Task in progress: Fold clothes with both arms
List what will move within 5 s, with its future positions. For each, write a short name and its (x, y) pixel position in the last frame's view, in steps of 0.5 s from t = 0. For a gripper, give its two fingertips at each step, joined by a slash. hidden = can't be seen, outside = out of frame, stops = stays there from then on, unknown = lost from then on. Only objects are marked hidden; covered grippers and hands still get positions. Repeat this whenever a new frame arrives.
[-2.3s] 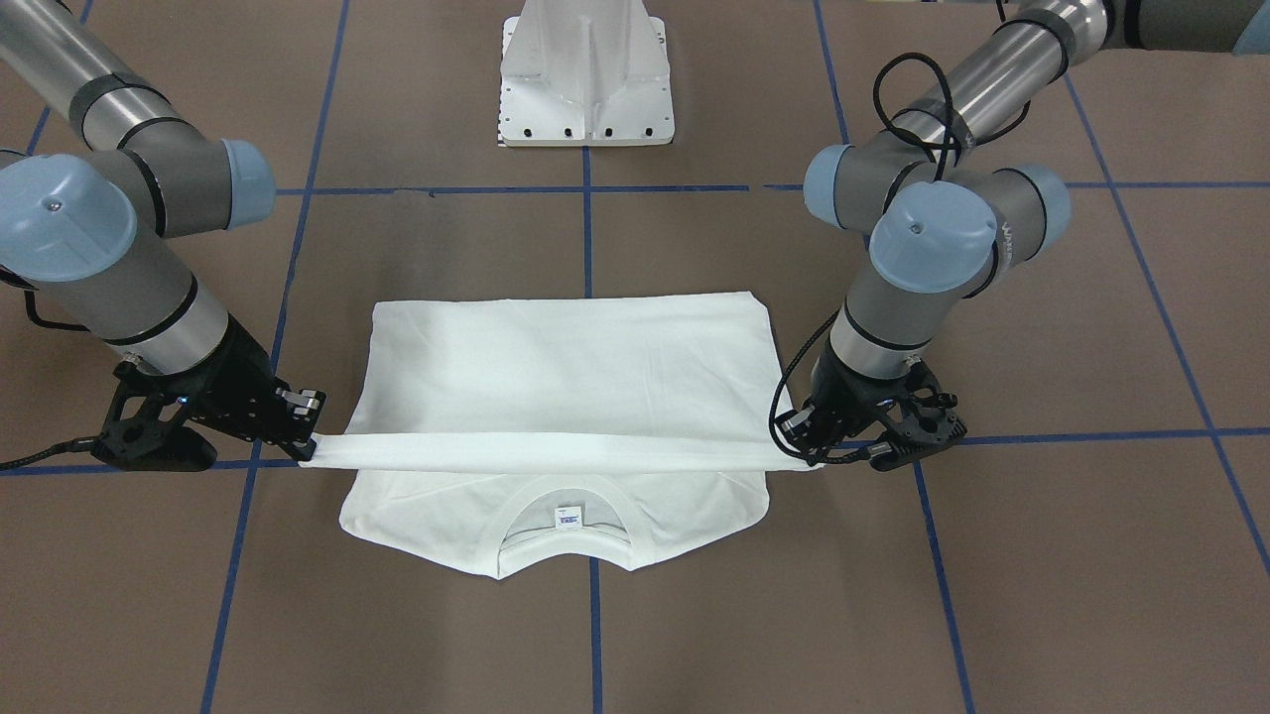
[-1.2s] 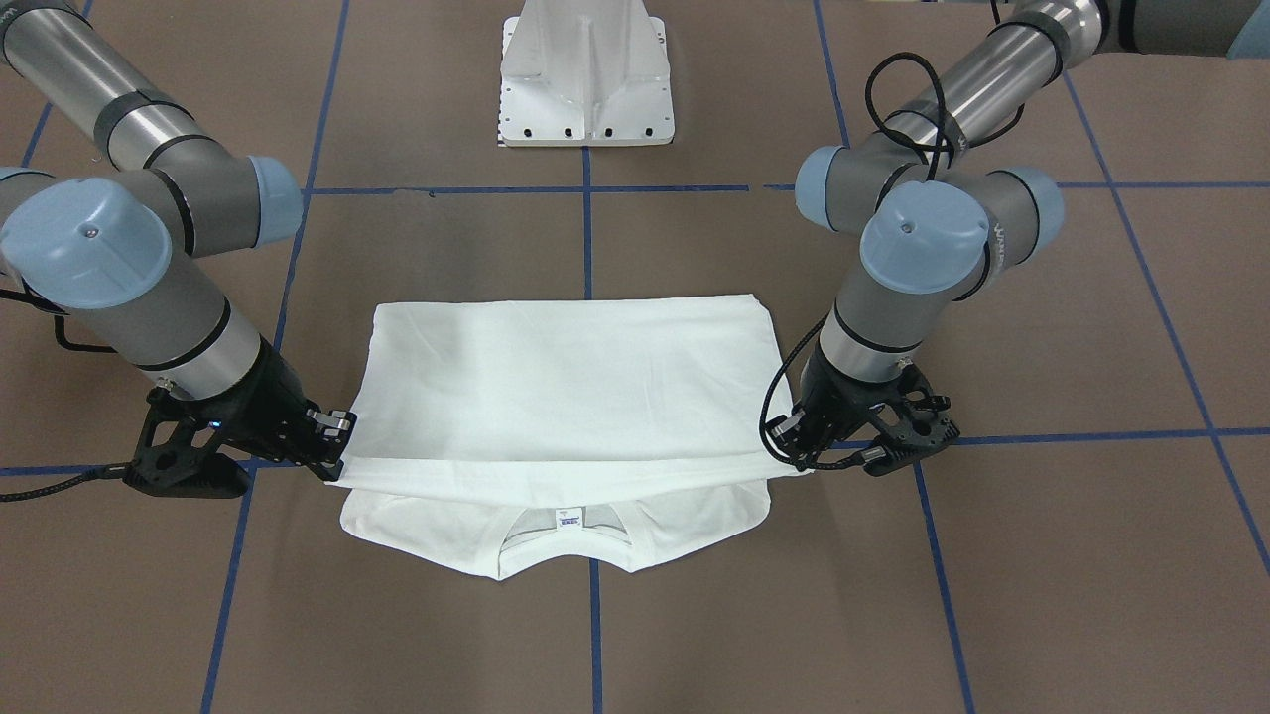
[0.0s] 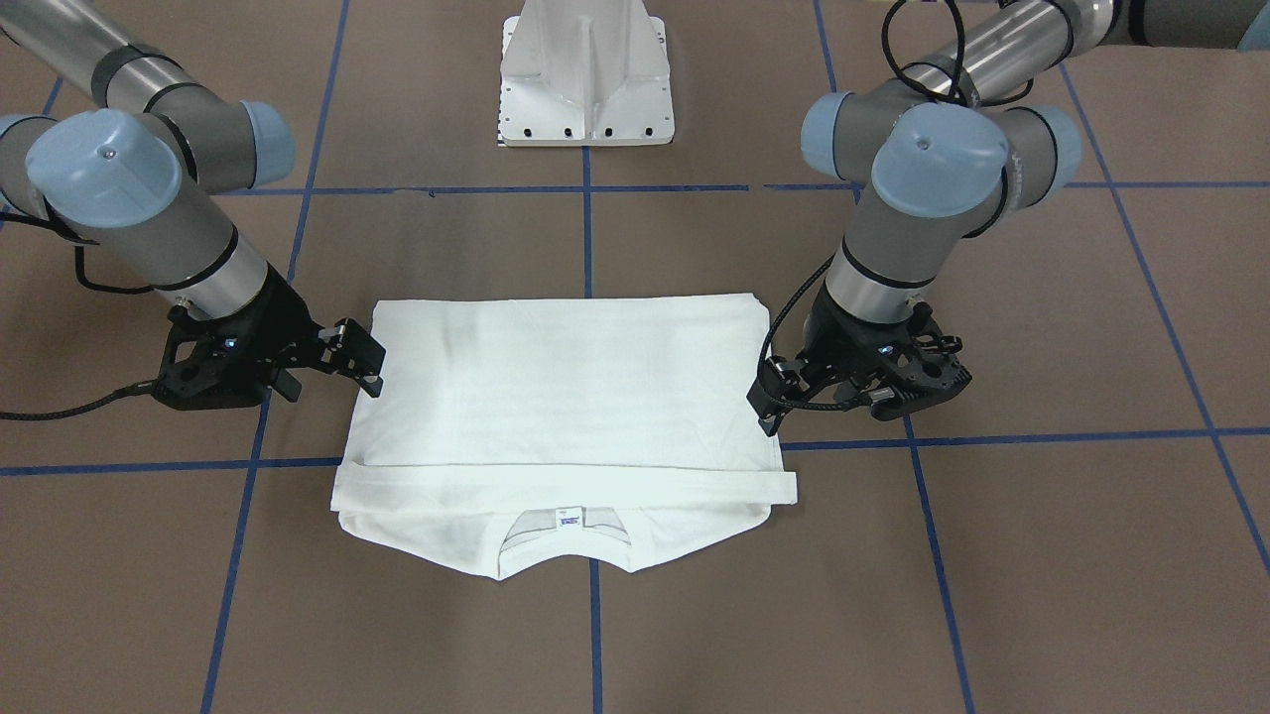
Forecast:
white t-shirt: (566, 424) (566, 424) (566, 424) (566, 424) (566, 424) (531, 411) (476, 390) (431, 334) (393, 262) (394, 240) (395, 234)
robot's left gripper: (838, 411)/(769, 433) (846, 381)/(777, 401) (846, 378)/(776, 398) (845, 377)/(775, 397) (844, 378)/(775, 398) (845, 378)/(775, 398) (838, 375)/(770, 396) (832, 365)/(764, 385) (823, 350)/(755, 368) (802, 339)/(735, 355) (720, 270)/(655, 281)
robot's right gripper: (379, 394)/(304, 398) (416, 323)/(348, 325) (430, 309)/(366, 309) (430, 309)/(372, 309) (420, 314)/(377, 314) (390, 319)/(387, 319) (319, 299)/(316, 299) (294, 197)/(291, 197) (341, 82)/(339, 83) (397, 61)/(374, 67) (421, 118)/(359, 140)

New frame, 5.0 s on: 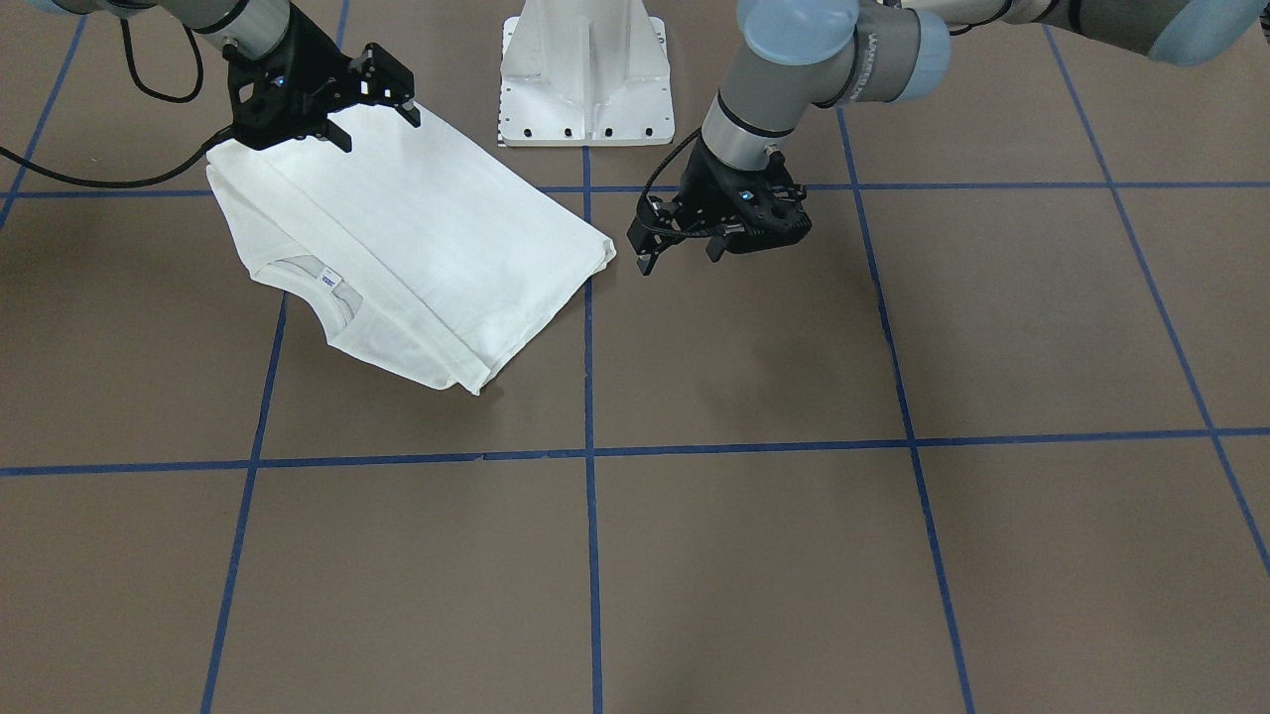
white t-shirt: (395, 234) (395, 234) (395, 234) (395, 234) (395, 234) (444, 270) (497, 309) (542, 348) (552, 382) (562, 416) (568, 434)
robot's left gripper: (713, 264)/(648, 275) (632, 234)/(577, 251) (620, 240)/(568, 259) (611, 233)/(566, 250) (594, 240)/(573, 249) (593, 267)/(593, 267) (646, 329)/(645, 329) (721, 419)/(720, 419) (703, 518)/(702, 518) (676, 573)/(675, 573) (701, 580)/(671, 591)
robot's right gripper: (418, 121)/(355, 145) (376, 150)/(311, 177) (372, 164)/(307, 189) (371, 166)/(305, 191) (367, 168)/(301, 192) (363, 169)/(297, 193) (358, 180)/(291, 202) (356, 185)/(289, 207) (356, 188)/(289, 209) (358, 189)/(291, 211) (355, 209)/(286, 228)

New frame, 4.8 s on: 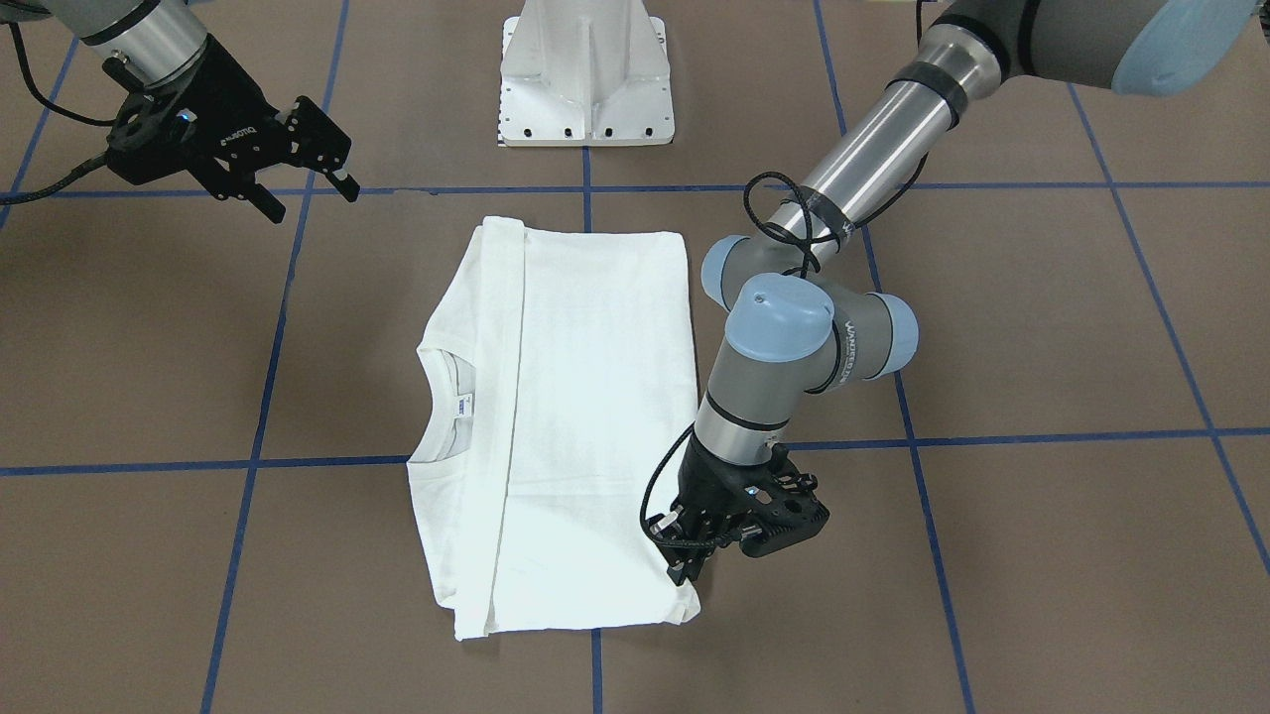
robot's left gripper: (682, 579)/(678, 581) (741, 574)/(680, 593) (810, 466)/(738, 479) (821, 331)/(750, 331) (813, 305)/(744, 304) (803, 300)/(734, 298) (801, 298)/(732, 296) (800, 297)/(731, 295) (787, 291)/(719, 289) (783, 289)/(714, 287) (749, 264)/(685, 267)
robot's right gripper: (355, 199)/(287, 219) (371, 215)/(301, 232) (454, 224)/(380, 234) (531, 242)/(461, 253) (540, 246)/(477, 260) (530, 248)/(467, 261) (523, 248)/(461, 261) (504, 253)/(441, 265) (447, 249)/(382, 260) (421, 239)/(351, 251) (464, 231)/(393, 248)

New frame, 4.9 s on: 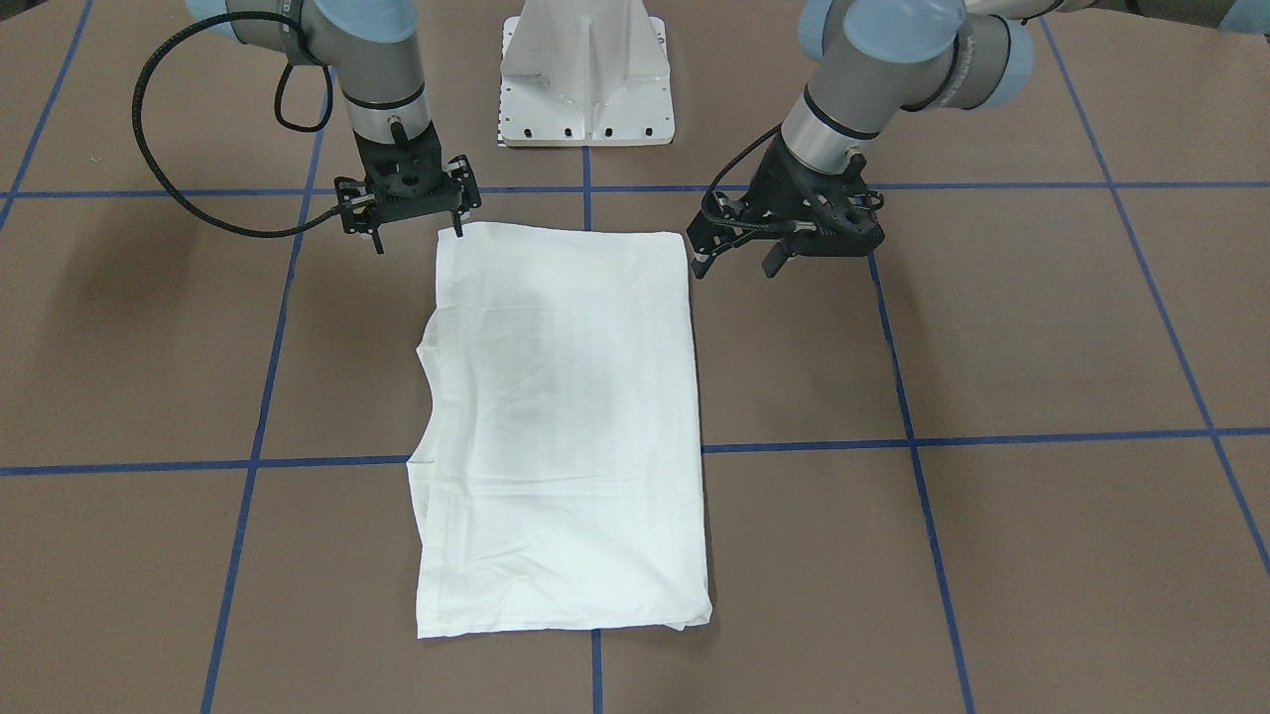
robot's left gripper: (764, 276)/(698, 276) (692, 220)/(637, 231) (683, 221)/(634, 239) (689, 236)/(646, 253) (686, 244)/(652, 258) (672, 254)/(665, 257) (661, 254)/(659, 255) (657, 246)/(655, 247) stops
robot's right gripper: (456, 233)/(385, 249) (480, 226)/(409, 243) (484, 224)/(413, 241) (483, 225)/(412, 242) (479, 228)/(408, 244) (476, 229)/(405, 245) (474, 230)/(403, 244) (491, 223)/(425, 218) (494, 233)/(440, 208) (497, 251)/(447, 223) (503, 249)/(453, 223)

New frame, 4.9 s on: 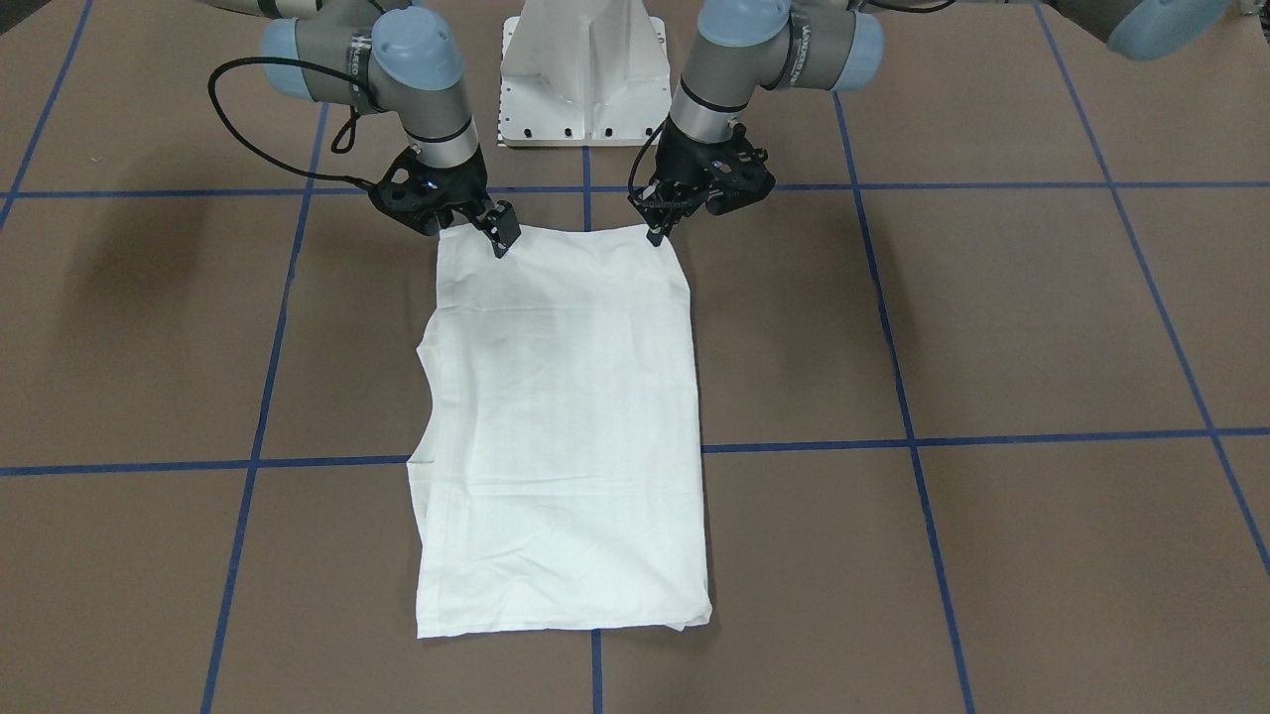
white t-shirt: (562, 432) (562, 432) (562, 432) (562, 432) (562, 431) (568, 392) (581, 315) (589, 291) (593, 326) (597, 357) (600, 380)
robot's left gripper: (655, 243)/(653, 244) (655, 243)/(653, 244) (655, 244)/(653, 244) (656, 244)/(654, 245) (653, 241)/(651, 241) (648, 203)/(646, 204) (642, 100)/(640, 101) (657, 118)/(654, 119) (685, 192)/(682, 193) (704, 284)/(701, 285) (712, 377)/(710, 379)
robot's right gripper: (503, 250)/(453, 224) (504, 247)/(454, 220) (498, 248)/(459, 227) (477, 248)/(471, 244) (479, 240)/(478, 239) (483, 202)/(482, 202) (488, 132)/(487, 131) (493, 170)/(492, 170) (473, 254)/(472, 254) (498, 334)/(496, 334) (498, 383)/(497, 382)

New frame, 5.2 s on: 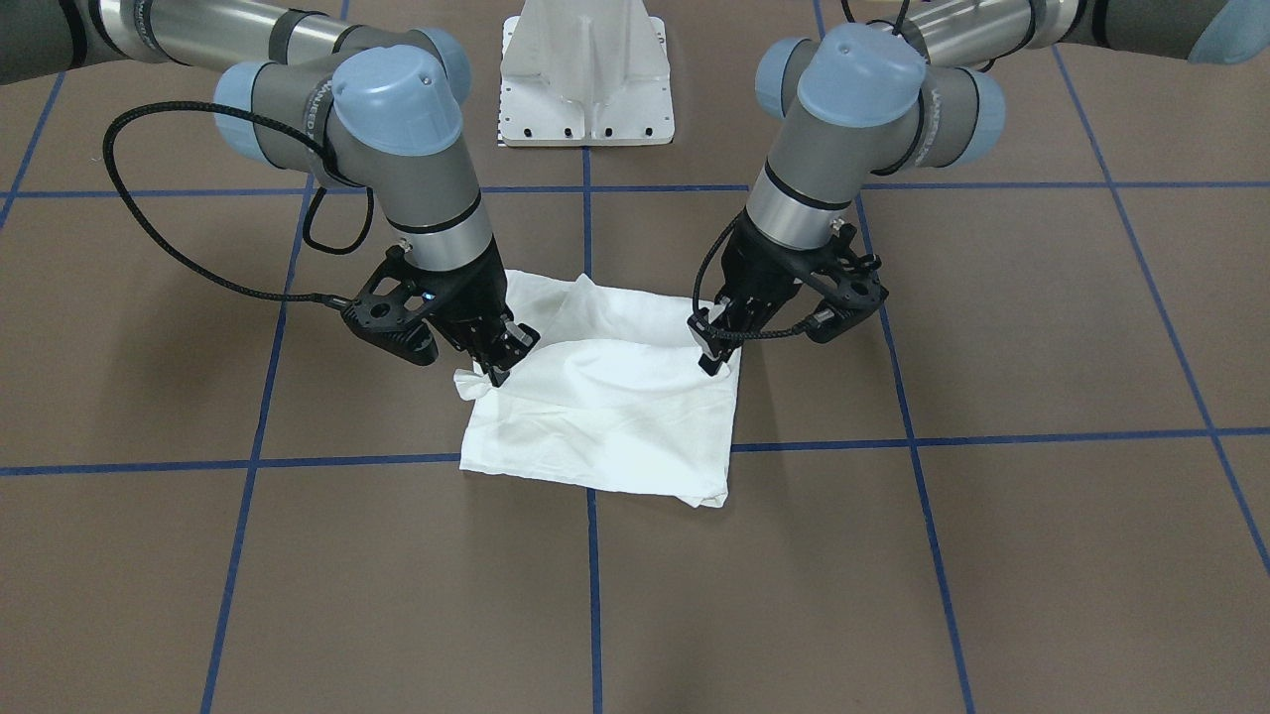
white t-shirt: (601, 389) (611, 412) (617, 424) stops
robot's left gripper: (719, 399)/(716, 400) (727, 422)/(725, 424) (714, 434)/(712, 436) (715, 463)/(692, 483) (778, 467)/(734, 515) (877, 427)/(828, 461) (915, 403)/(867, 432) (925, 401)/(878, 432) stops
robot's right gripper: (493, 390)/(492, 389) (489, 393)/(488, 392) (481, 396)/(479, 395) (487, 404)/(445, 378) (516, 382)/(451, 352) (599, 309)/(525, 309) (629, 285)/(563, 306) (646, 312)/(594, 338) (637, 327)/(611, 341) (622, 336)/(621, 336) (617, 347)/(617, 348)

